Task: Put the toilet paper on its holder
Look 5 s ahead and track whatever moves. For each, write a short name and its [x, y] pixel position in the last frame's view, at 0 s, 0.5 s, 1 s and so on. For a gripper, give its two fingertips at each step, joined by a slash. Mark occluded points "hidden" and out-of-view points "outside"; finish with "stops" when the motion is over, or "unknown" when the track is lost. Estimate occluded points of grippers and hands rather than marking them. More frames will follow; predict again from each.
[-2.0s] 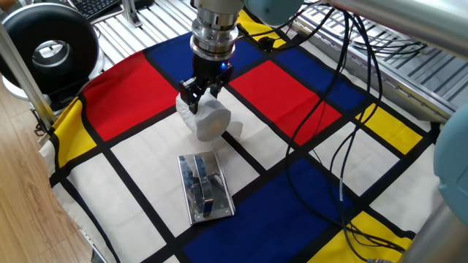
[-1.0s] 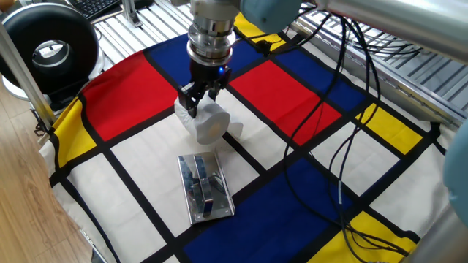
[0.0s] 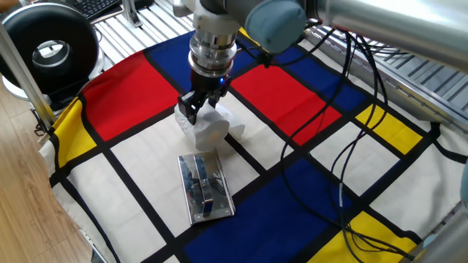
white toilet paper roll: [203, 125] [203, 125] [195, 131] [187, 123] [187, 123] [185, 123] [185, 123] [180, 123] stops
black two-finger gripper: [193, 123]/[213, 107] [193, 123]/[213, 107] [184, 130]/[205, 115] [175, 122]/[197, 107] [175, 121]/[197, 107] [173, 121]/[195, 107] [173, 121]/[195, 107] [167, 120]/[192, 107] stops

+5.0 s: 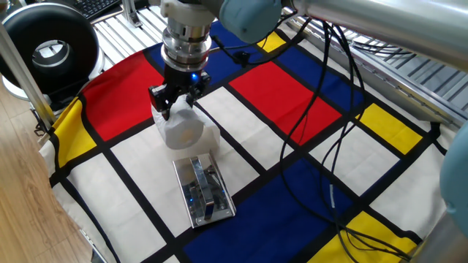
white toilet paper roll: [178, 122] [179, 126] [184, 130] [187, 132] [187, 132] [186, 139] [188, 148] [190, 152] [190, 152] [190, 152] [191, 157]
black two-finger gripper: [166, 120]/[190, 107] [166, 124]/[190, 110] [171, 128]/[195, 114] [174, 131]/[197, 117] [174, 131]/[197, 117] [173, 137]/[197, 123] [174, 145]/[199, 132] [176, 149]/[200, 136] [176, 150]/[200, 136] [176, 150]/[200, 136] [176, 155]/[200, 140]

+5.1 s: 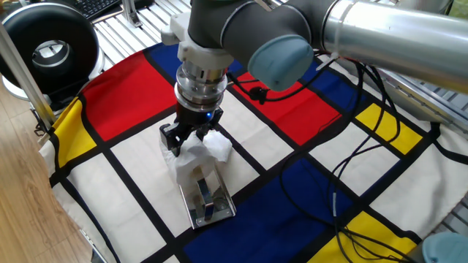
white toilet paper roll: [191, 158] [191, 158] [195, 161] [210, 175] [212, 179] [217, 185] [222, 186] [222, 186] [222, 185] [218, 180] [216, 179]
steel toilet paper holder: [204, 190] [204, 190] [206, 192] [214, 199] [216, 202] [222, 209] [225, 210] [225, 211] [226, 211] [224, 211] [221, 210]
black two-finger gripper: [176, 156]/[200, 140] [176, 156]/[200, 140] [180, 159]/[204, 144] [195, 172]/[221, 158] [197, 176]/[223, 161] [202, 183]/[228, 168] [206, 184]/[233, 169] [206, 184]/[233, 169] [206, 183]/[233, 168] [202, 179]/[228, 163] [199, 177]/[226, 161]

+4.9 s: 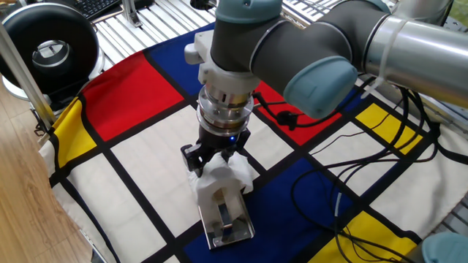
white toilet paper roll: [216, 179] [216, 179] [216, 179] [193, 171] [188, 167] [187, 167] [187, 167] [187, 164] [184, 158] [179, 151] [177, 148]
steel toilet paper holder: [222, 210] [221, 210] [221, 210] [202, 204] [197, 200] [197, 200] [197, 200] [196, 199] [192, 191] [186, 184] [185, 182]
black two-finger gripper: [200, 177]/[226, 161] [198, 176]/[225, 161] [198, 176]/[225, 161] [177, 168]/[205, 154] [173, 164]/[200, 150] [172, 164]/[199, 150] [172, 164]/[199, 150] [171, 162]/[198, 148] [168, 156]/[195, 141] [163, 149]/[189, 135] [161, 147]/[187, 132]

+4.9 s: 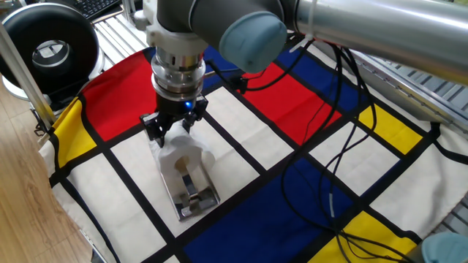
white toilet paper roll: [177, 148] [176, 148] [173, 148] [171, 148] [171, 148] [171, 150] [172, 158] [174, 162] [175, 163] [175, 163] [179, 168]
black two-finger gripper: [161, 147]/[187, 132] [160, 146]/[186, 131] [157, 146]/[183, 131] [155, 146]/[182, 132] [155, 146]/[181, 132] [155, 148]/[182, 134] [156, 155]/[183, 141] [158, 159]/[185, 145] [159, 161]/[185, 147] [159, 161]/[185, 147] [164, 165]/[190, 150]

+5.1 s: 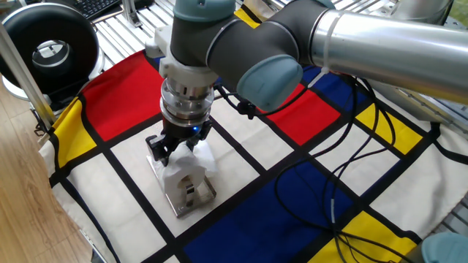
black two-finger gripper: [165, 166]/[191, 150] [164, 169]/[190, 154] [163, 170]/[188, 154] [163, 170]/[188, 154] [161, 170]/[186, 154] [159, 167]/[188, 150] [159, 167]/[187, 149] [159, 167]/[187, 149] [156, 164]/[186, 147] [162, 153]/[190, 136] [173, 150]/[192, 138]

